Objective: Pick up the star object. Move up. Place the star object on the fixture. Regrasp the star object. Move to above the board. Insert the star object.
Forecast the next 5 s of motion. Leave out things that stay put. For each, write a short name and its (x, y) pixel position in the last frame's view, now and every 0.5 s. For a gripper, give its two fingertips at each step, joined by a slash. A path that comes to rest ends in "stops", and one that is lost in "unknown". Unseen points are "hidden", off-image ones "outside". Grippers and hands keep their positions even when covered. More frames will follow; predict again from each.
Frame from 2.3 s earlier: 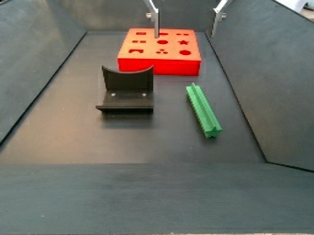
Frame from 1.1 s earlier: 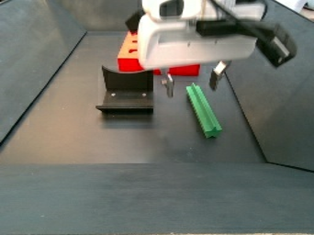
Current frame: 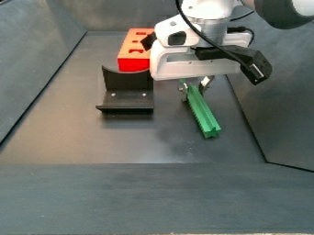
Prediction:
green star-shaped peg: (203, 110) (202, 109) (203, 110) (206, 103) (210, 88) (215, 62) (200, 44) (184, 26) (165, 15) (145, 19) (131, 29)
gripper: (185, 99)/(199, 97) (183, 98)/(197, 96) (186, 98)/(200, 97) (186, 93)/(201, 91) (188, 77)/(203, 76) (191, 55)/(208, 54) (195, 28)/(214, 28) (175, 15)/(194, 17) (155, 9)/(175, 12) (137, 7)/(157, 10) (123, 17)/(141, 19)

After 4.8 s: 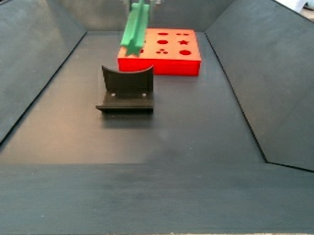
green star-shaped peg: (136, 26) (125, 33) (129, 34) (131, 39) (131, 55) (130, 72) stops
gripper: (129, 16)/(148, 18) (117, 17)/(135, 18) (119, 14)/(137, 15) (120, 13)/(137, 12) (122, 35)/(138, 35) (123, 56)/(138, 56) (111, 43)/(146, 43) (106, 14)/(145, 14) outside outside outside

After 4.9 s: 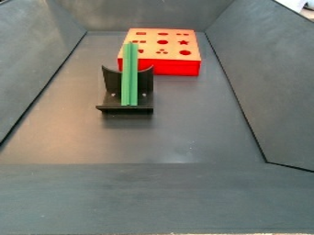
green star-shaped peg: (130, 74) (130, 74) (130, 74) (130, 74) (130, 74) (130, 74) (130, 74) (130, 74) (128, 66) (127, 44) (127, 15)
gripper: outside outside outside outside outside (103, 3)/outside (107, 35)/(144, 33) (110, 58)/(145, 56) (121, 63)/(136, 62) (120, 38)/(136, 37) (118, 8)/(136, 7)

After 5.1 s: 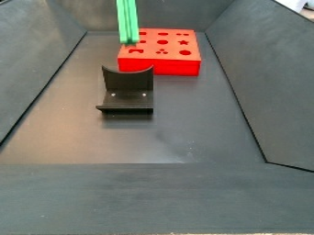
green star-shaped peg: (127, 10) (126, 0) hidden hidden hidden hidden hidden hidden (189, 5) (187, 13) (185, 13)
gripper: (118, 1)/(136, 0) outside outside outside outside outside outside outside outside outside outside

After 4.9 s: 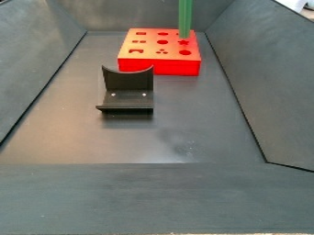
green star-shaped peg: (185, 12) (185, 13) (184, 15) (184, 16) (184, 17) (184, 17) stops
gripper: outside outside outside outside/(192, 1) (180, 1)/(192, 2) (181, 2)/(193, 3) stops

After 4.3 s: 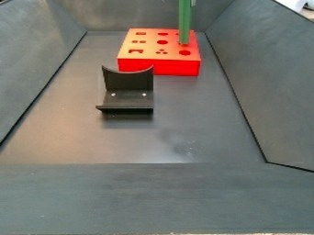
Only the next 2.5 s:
green star-shaped peg: (185, 19) (185, 19) (184, 20) (184, 20) (185, 24) (186, 28)
gripper: (182, 4)/(193, 5) (181, 4)/(193, 5) (180, 3)/(192, 4) (181, 4)/(192, 6) (181, 10)/(193, 12) (183, 18)/(194, 20)

